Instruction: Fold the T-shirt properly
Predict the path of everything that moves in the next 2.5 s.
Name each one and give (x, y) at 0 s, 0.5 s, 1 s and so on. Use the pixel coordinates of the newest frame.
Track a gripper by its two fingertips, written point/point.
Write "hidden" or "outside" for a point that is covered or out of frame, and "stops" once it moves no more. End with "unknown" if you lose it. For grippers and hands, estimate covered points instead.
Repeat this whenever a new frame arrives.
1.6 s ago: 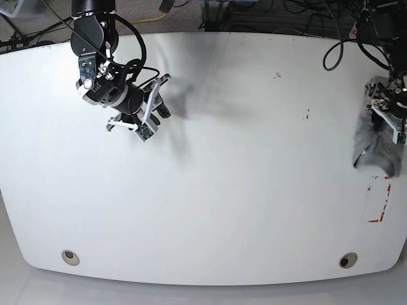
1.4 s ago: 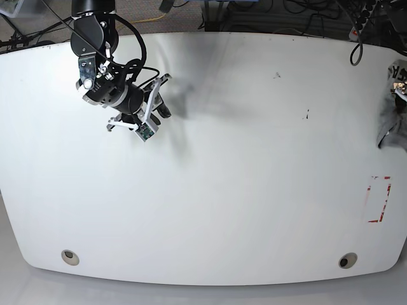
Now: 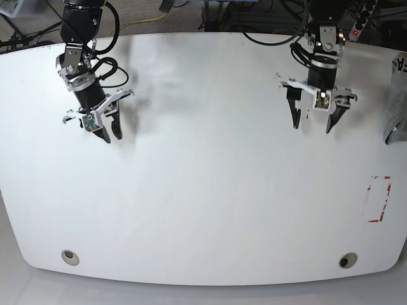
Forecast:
robot's left gripper: (327, 130)/(300, 126) (315, 63)/(288, 58) (323, 10)/(297, 5) outside outside outside
robot's right gripper: (115, 139)/(105, 142) (116, 82)/(106, 83) (119, 15)/(110, 17) outside outside (162, 5)/(155, 5)

